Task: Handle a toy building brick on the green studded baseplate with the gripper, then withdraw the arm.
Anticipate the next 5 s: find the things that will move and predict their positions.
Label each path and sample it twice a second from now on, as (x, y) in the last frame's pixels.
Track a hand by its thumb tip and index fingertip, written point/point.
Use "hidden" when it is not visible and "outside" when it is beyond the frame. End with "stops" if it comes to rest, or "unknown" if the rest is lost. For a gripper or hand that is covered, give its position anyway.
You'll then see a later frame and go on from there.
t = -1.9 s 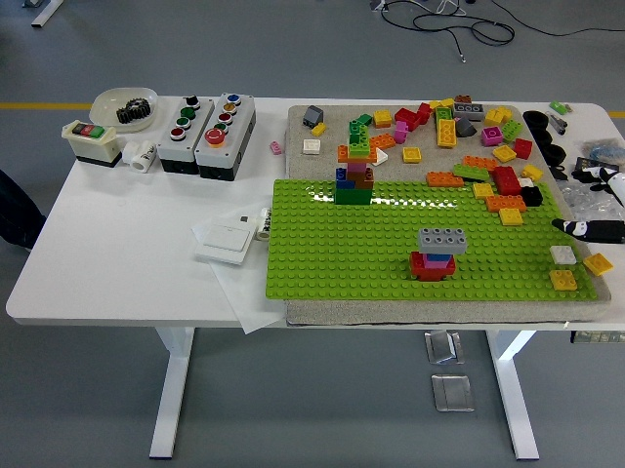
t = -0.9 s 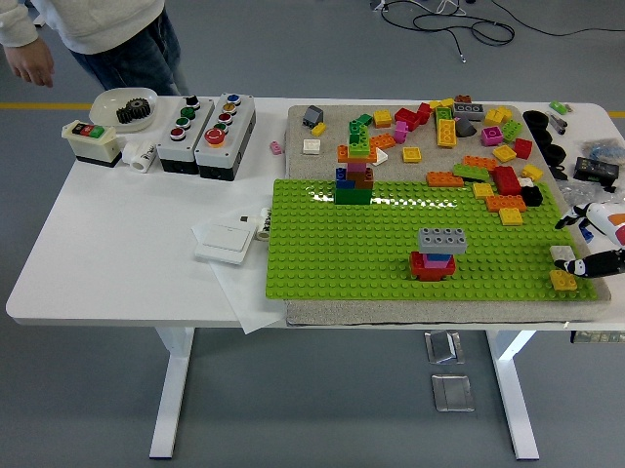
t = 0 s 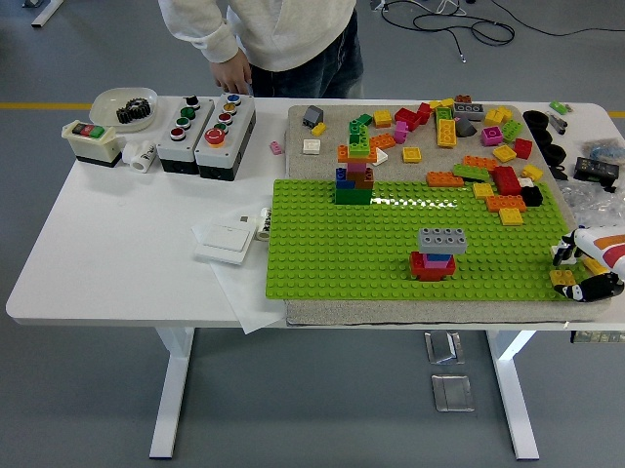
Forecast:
human hand on the left: (249, 79)/(246, 95) (235, 95)/(220, 102) (235, 99)/(215, 100) (235, 99)/(215, 99) (235, 99)/(215, 99) (235, 99)/(215, 99) (235, 99)/(215, 99) (235, 99)/(215, 99) (235, 99)/(215, 99) (258, 102)/(240, 103) (369, 113)/(363, 120)
human hand on the right: outside outside outside outside outside outside outside (525, 157)/(536, 165) (535, 243)/(575, 231) (537, 258)/(573, 237) (540, 253)/(574, 239)

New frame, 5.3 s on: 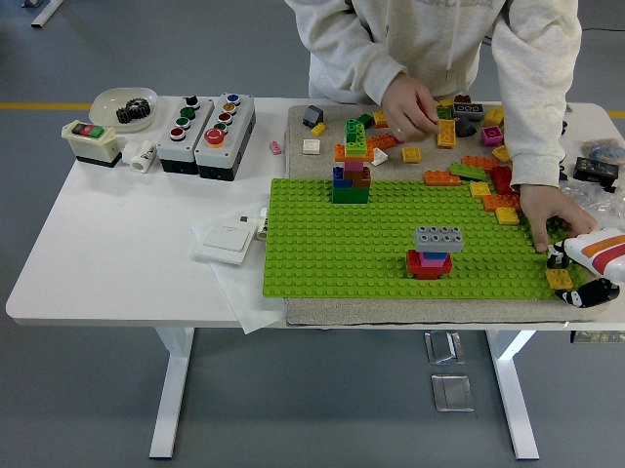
white and black robot hand: (556, 292)/(549, 266) (556, 292)/(552, 265) (559, 289)/(554, 261) (559, 291)/(547, 255) (560, 292)/(548, 247) (561, 294)/(550, 241) (561, 296)/(551, 241) (561, 297)/(553, 242) (561, 297)/(551, 241) (559, 296)/(548, 240) (557, 296)/(545, 241)
human hand on the left: (436, 120)/(437, 131) (537, 257)/(546, 273) (548, 264)/(558, 286) (538, 261)/(545, 279) (547, 264)/(556, 281) (558, 269)/(567, 287) (560, 270)/(567, 288) (561, 270)/(568, 286) (563, 268)/(569, 283) (562, 270)/(569, 287) (554, 268)/(562, 285)

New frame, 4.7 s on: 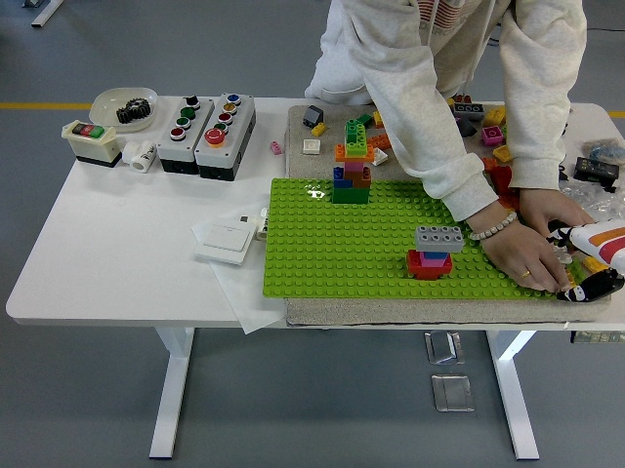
white and black robot hand: (558, 295)/(547, 240) (557, 296)/(544, 242) (555, 292)/(544, 239) (550, 292)/(546, 253) (553, 291)/(553, 264) stops
human hand on the left: (561, 270)/(567, 288) (550, 267)/(559, 283) (512, 246)/(520, 258) (512, 242)/(520, 258) (487, 184)/(494, 196) (414, 122)/(419, 133) (314, 85)/(309, 91) (292, 96)/(274, 95) (296, 103)/(276, 102) stops
human hand on the right: (550, 249)/(580, 236) (550, 251)/(580, 237) (550, 254)/(576, 243) (541, 238)/(572, 233) (541, 241)/(572, 235) (541, 241)/(573, 235) (542, 241)/(574, 235) (547, 240)/(575, 235) (553, 237)/(575, 235) stops

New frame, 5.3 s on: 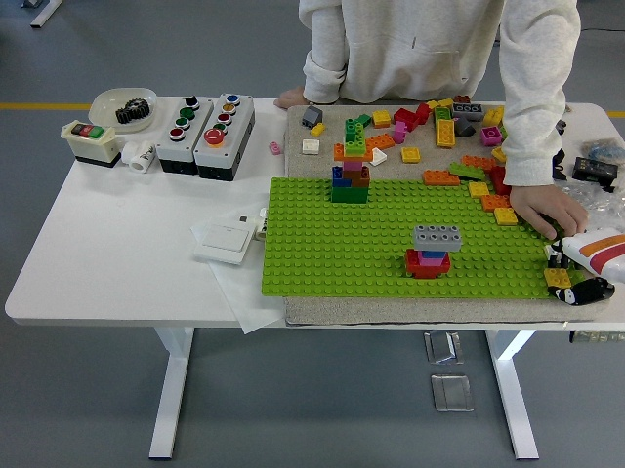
yellow square toy brick: (558, 278) (553, 275) (549, 266) (529, 246) (488, 229) (461, 231) (455, 234) stops
white and black robot hand: (549, 290)/(550, 267) (543, 285)/(545, 264) (538, 276)/(541, 254) (519, 257)/(522, 234) (479, 240)/(480, 215) (452, 243)/(453, 218) (446, 245)/(447, 221) stops
human hand on the right: (553, 237)/(571, 235) (543, 244)/(572, 234) (545, 244)/(572, 234) (544, 242)/(572, 234) (546, 242)/(573, 234) (547, 241)/(573, 234) (547, 241)/(573, 234) (547, 241)/(573, 234) (547, 241)/(573, 234) (542, 244)/(572, 237) (538, 249)/(573, 244)

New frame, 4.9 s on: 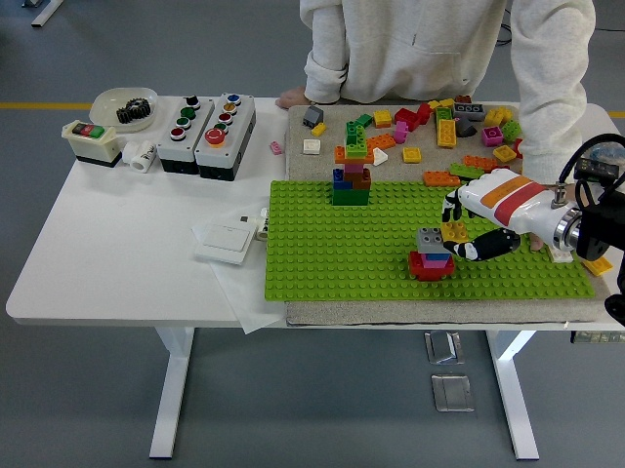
white and black robot hand: (444, 245)/(444, 221) (447, 248)/(446, 223) (449, 244)/(444, 218) (450, 243)/(443, 211) (447, 242)/(440, 203) (441, 245)/(439, 216) (442, 256)/(440, 239) (444, 260)/(443, 242) (445, 260)/(445, 242) stops
human hand on the right: (535, 249)/(571, 241) (546, 252)/(577, 254) (547, 255)/(577, 257) (549, 255)/(577, 256) (546, 256)/(575, 255) (546, 254)/(575, 253) (546, 247)/(575, 246) (545, 247)/(573, 246) stops

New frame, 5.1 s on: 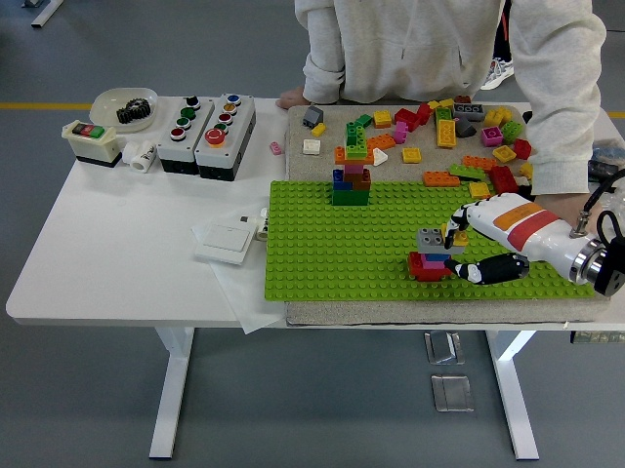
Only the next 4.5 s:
white and black robot hand: (445, 262)/(447, 247) (444, 264)/(447, 249) (441, 263)/(444, 247) (440, 258)/(442, 242) (445, 248)/(447, 233) (478, 222)/(481, 207) (516, 232)/(517, 208) (513, 271)/(510, 223) (494, 274)/(491, 222) (485, 273)/(481, 228)
human hand on the right: (542, 242)/(571, 242) (537, 243)/(565, 243) (515, 227)/(539, 231) (495, 212)/(514, 220) (484, 237)/(507, 241) (465, 173)/(479, 178) (474, 106)/(480, 113) (457, 146)/(469, 167) (448, 168)/(461, 194) (445, 174)/(460, 199)

